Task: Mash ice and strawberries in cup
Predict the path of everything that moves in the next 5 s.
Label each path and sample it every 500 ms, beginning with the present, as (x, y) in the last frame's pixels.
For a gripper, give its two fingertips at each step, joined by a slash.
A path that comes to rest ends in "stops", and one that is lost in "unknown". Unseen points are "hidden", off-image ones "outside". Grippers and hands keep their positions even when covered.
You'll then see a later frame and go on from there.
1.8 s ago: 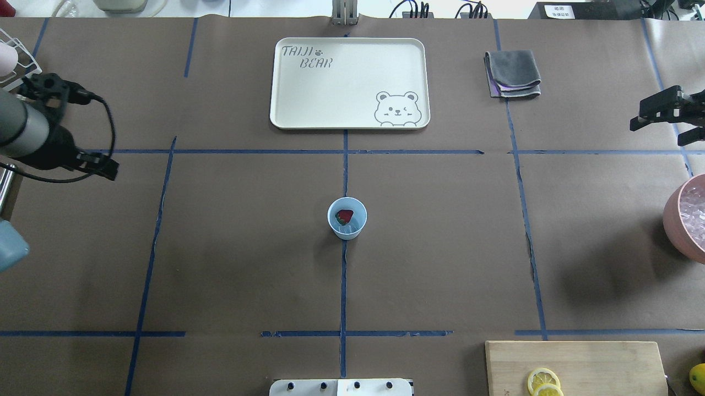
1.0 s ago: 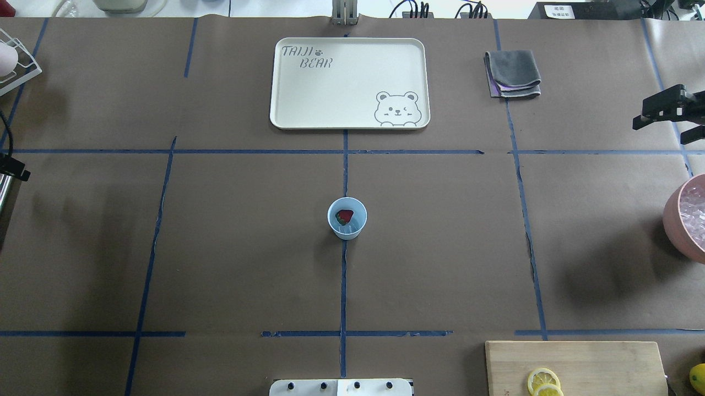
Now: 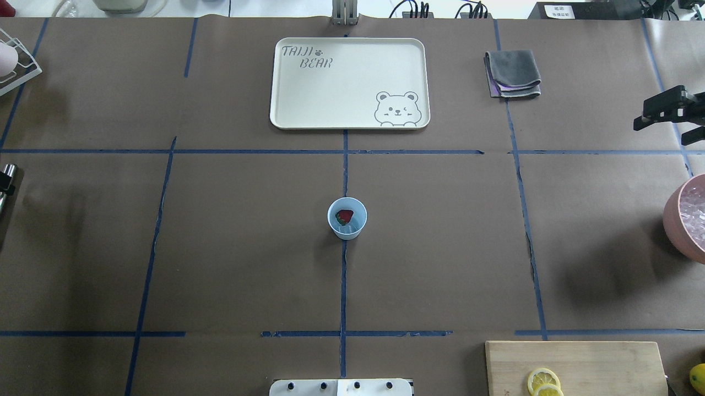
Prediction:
steel muddler with black tip: (2, 192) (2, 192) (2, 192) (2, 192) (2, 191) (49, 185) (147, 176) (236, 169) (296, 167) (357, 165) (356, 172)
robot's left gripper: outside/(17, 202) outside/(19, 201) outside/(19, 201) outside/(17, 202) outside/(17, 203) (9, 200)/(20, 201) (103, 159)/(112, 160) (271, 157)/(281, 161) (348, 145)/(359, 154) (364, 142)/(376, 153) (358, 146)/(369, 156)

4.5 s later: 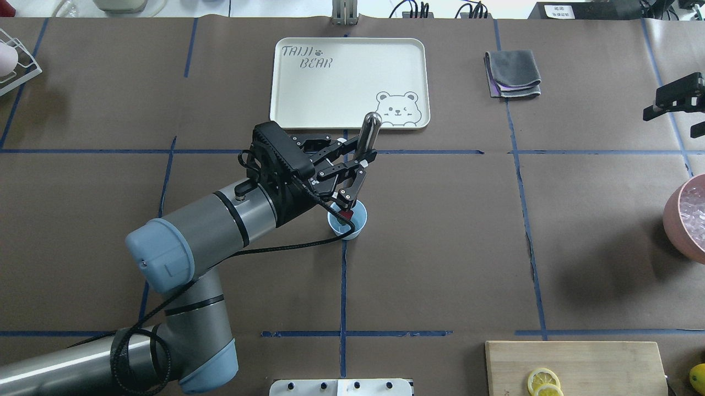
steel muddler with black tip: (358, 165) (356, 172) (355, 179) (354, 185) (354, 189) (354, 192) (355, 188) (358, 165) (328, 135) (248, 124) (140, 127)
robot's left gripper: (364, 142)/(375, 153) (358, 146)/(369, 157) (359, 163)/(369, 173) (356, 170)/(366, 180) (354, 174)/(364, 184) (356, 181)/(365, 192) (363, 176)/(373, 187) (364, 141)/(376, 152) (328, 123)/(341, 134) (246, 108)/(260, 116) (133, 116)/(146, 118)

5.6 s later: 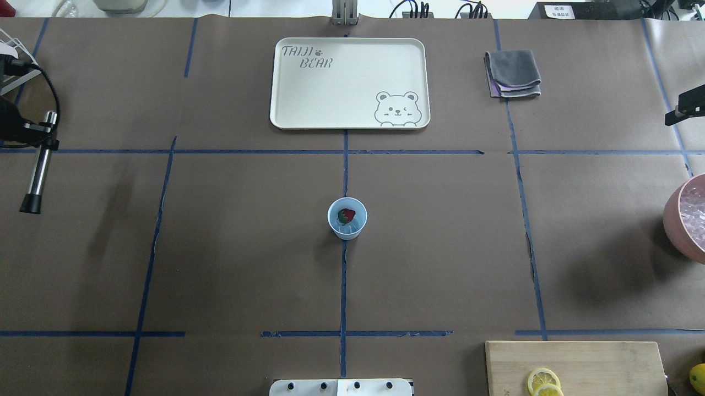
steel muddler with black tip: (41, 163) (25, 169) (10, 175) (1, 179) stops
robot's left gripper: (24, 168)/(37, 169) (3, 185)/(16, 186) outside/(12, 193) outside/(8, 199) outside/(8, 199) outside/(9, 199) outside/(17, 198) outside/(24, 180) outside outside outside
robot's right gripper: (668, 121)/outside (669, 121)/outside (668, 121)/outside (668, 120)/outside (669, 119)/outside (670, 118)/outside (670, 118)/outside (685, 111)/outside outside outside outside

